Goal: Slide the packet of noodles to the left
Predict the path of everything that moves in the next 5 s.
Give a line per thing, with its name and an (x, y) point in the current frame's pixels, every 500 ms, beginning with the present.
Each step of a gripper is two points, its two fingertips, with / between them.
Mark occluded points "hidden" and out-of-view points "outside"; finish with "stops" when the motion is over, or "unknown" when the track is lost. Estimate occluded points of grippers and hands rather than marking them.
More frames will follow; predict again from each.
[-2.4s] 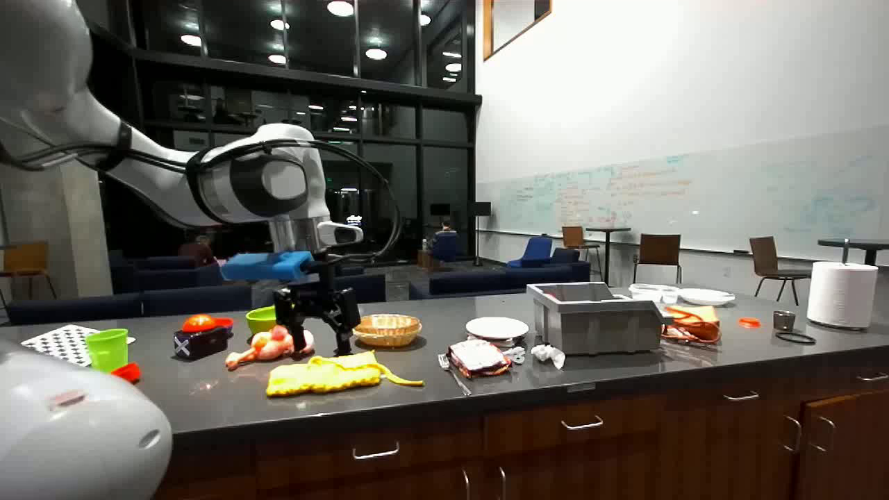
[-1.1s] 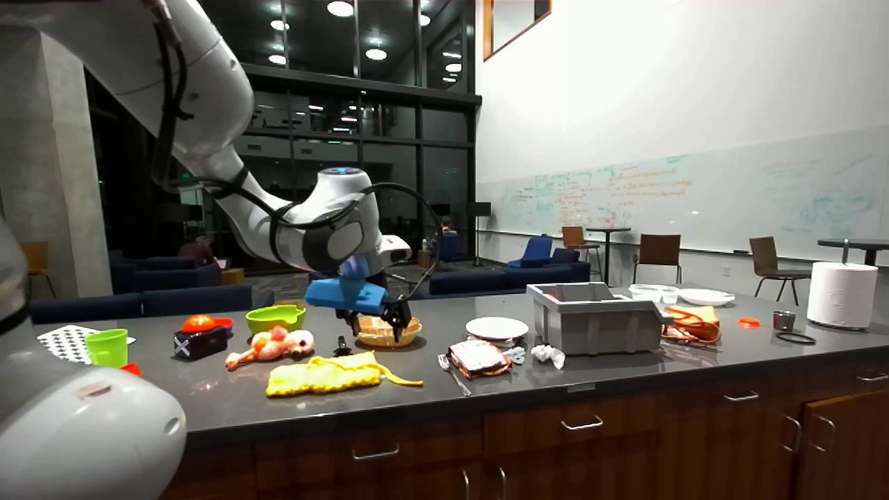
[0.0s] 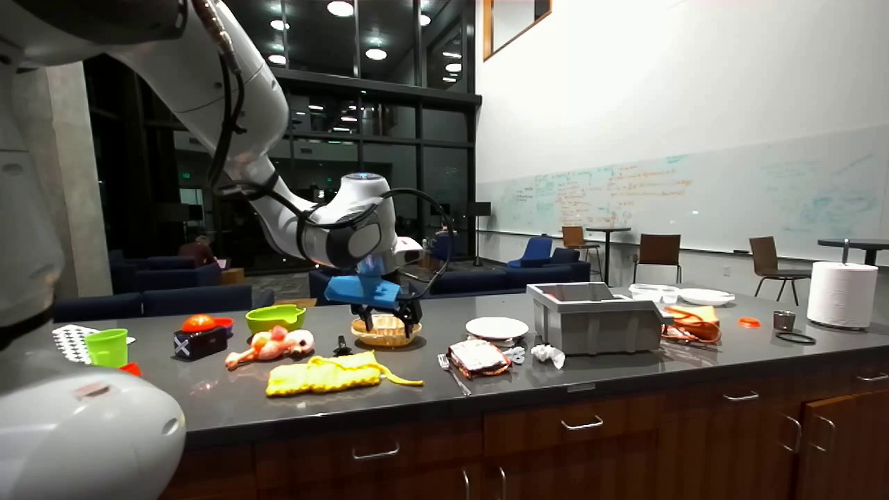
gripper: (409, 336)/(373, 330) (412, 344)/(375, 338) (435, 350)/(399, 347) (454, 354)/(418, 352) (457, 356)/(422, 353) (457, 358)/(422, 357) (467, 362)/(432, 365) (474, 374)/(441, 377) (477, 380)/(444, 381) stops

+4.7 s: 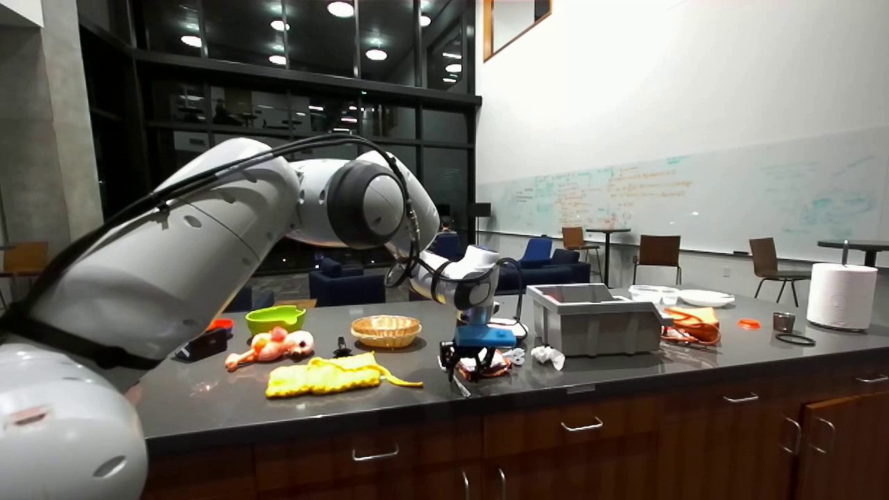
gripper: (475, 378)/(451, 378) (477, 377)/(447, 378) (477, 381)/(445, 381) (474, 380)/(442, 380) (472, 379)/(440, 380) (473, 377)/(440, 374) (476, 370)/(444, 366) (468, 369)/(453, 368) (462, 368)/(461, 368) (456, 365)/(456, 365) (441, 359)/(440, 359)

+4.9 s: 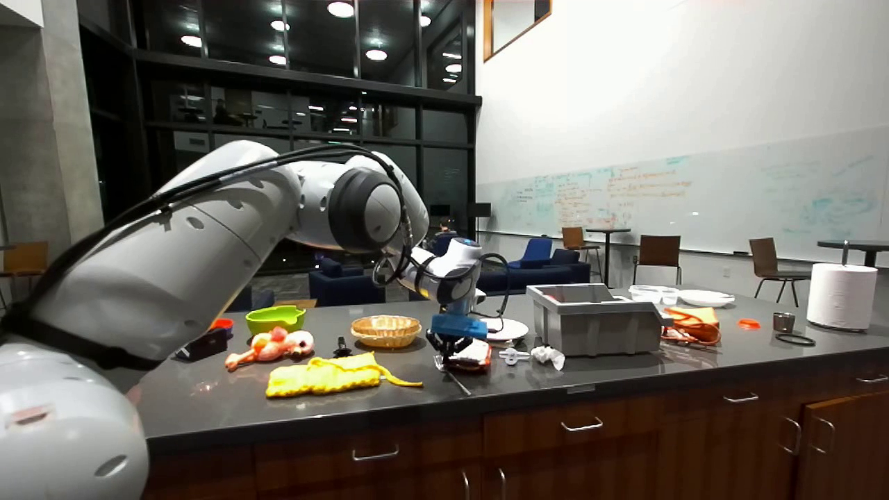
white and red noodle packet: (464, 356) (450, 356) (437, 356) (419, 354) stops
metal fork: (450, 374) (445, 372) (440, 370) (427, 368) stops
gripper: (445, 361)/(445, 361) (429, 356)/(428, 356) (413, 357)/(413, 357) (394, 359)/(394, 359) (384, 356)/(384, 356) (390, 355)/(377, 356) (400, 349)/(372, 352) (407, 341)/(378, 345) (445, 326)/(414, 331) (486, 337)/(453, 341) (496, 342)/(461, 346)

